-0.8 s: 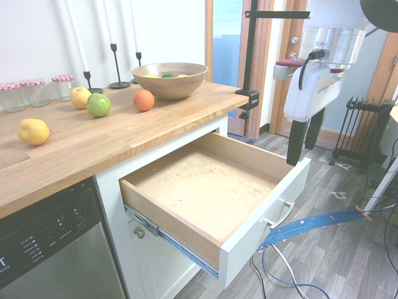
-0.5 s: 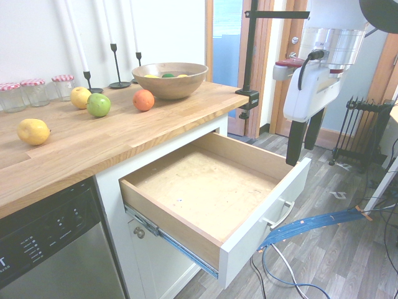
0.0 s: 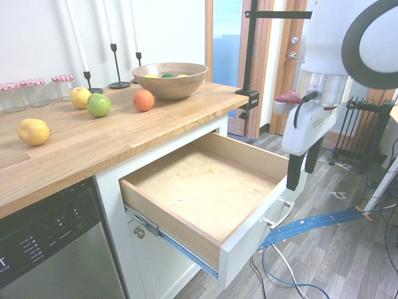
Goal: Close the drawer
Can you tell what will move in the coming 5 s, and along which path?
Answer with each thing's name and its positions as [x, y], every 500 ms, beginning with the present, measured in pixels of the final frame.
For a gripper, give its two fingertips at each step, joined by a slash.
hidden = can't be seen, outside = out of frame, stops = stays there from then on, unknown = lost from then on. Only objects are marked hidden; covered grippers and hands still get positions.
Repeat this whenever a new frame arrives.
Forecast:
wooden drawer with white front: [215, 192] [215, 192] [215, 192] [212, 191] [210, 189] [207, 188] [203, 186] [199, 184] [182, 174] [166, 166] [155, 159]
robot gripper: [290, 189]/[308, 173] [289, 217]/[305, 199] [280, 235]/[295, 217] [278, 235]/[290, 220] [275, 235]/[286, 223] [273, 234]/[281, 225] [269, 227]/[274, 222] [264, 221]/[267, 219] [238, 207]/[241, 206] [216, 197]/[218, 196] [200, 190]/[202, 189]

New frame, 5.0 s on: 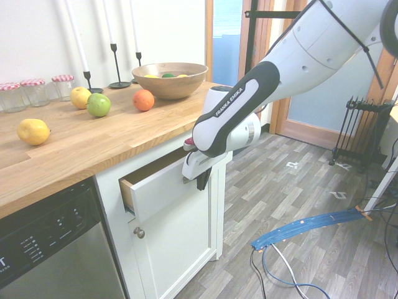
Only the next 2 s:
robot gripper: [200, 190]/[202, 189] [195, 190]/[197, 189] [194, 187]/[196, 186] [209, 185]/[212, 183] [228, 187]/[230, 186]

